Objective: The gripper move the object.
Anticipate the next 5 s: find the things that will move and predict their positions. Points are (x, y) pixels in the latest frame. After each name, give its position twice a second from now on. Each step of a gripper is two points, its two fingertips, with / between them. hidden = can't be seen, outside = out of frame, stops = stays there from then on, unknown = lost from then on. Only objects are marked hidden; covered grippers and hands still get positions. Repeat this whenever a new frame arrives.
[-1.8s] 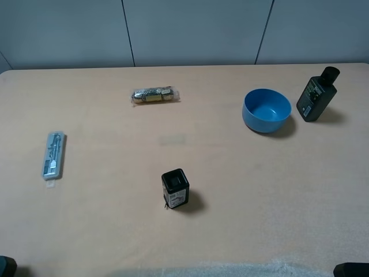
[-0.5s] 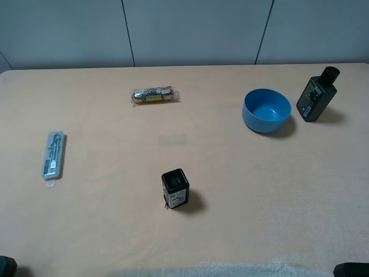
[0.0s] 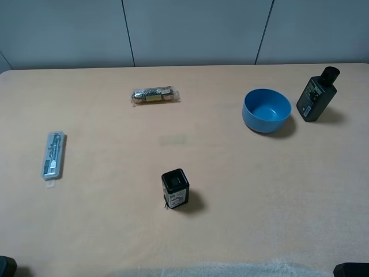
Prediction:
black robot gripper: outside outside outside (12, 129)/(10, 122) (61, 138)/(56, 123) (119, 150)/(111, 127) (158, 169)/(146, 145) (174, 188)/(160, 162) (184, 202)/(166, 173) (191, 211)/(168, 179) (192, 214)/(169, 182)

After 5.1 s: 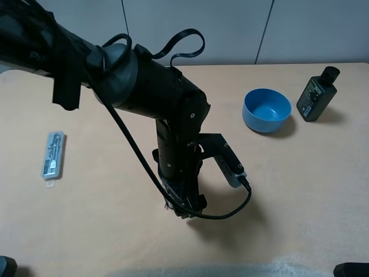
small black rectangular container with label: (175, 188) (175, 188) (178, 184) (180, 180) (186, 165) (184, 146) (178, 127) (157, 117) (127, 122) (103, 129) (85, 139)
black robot gripper: (192, 215)/(169, 183) (186, 209)/(170, 188) (187, 203)/(171, 184) (189, 197)/(173, 181) (195, 181)/(179, 166) (194, 162)/(178, 148) (189, 144)/(172, 129) (169, 133)/(152, 119) (140, 136)/(123, 124) (117, 141)/(99, 131) (100, 149)/(82, 141)

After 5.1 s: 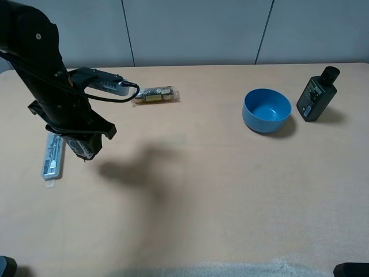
small black rectangular container with label: (82, 140) (75, 139) (76, 141) (77, 143) (78, 145) stops
black robot gripper: (97, 151)/(79, 143) (89, 148)/(72, 141) (89, 149)/(72, 144) (91, 151)/(74, 146) (94, 153)/(72, 146) (102, 154)/(64, 142) (99, 152)/(61, 141) (87, 142)/(41, 133) (57, 139)/(12, 131) outside outside

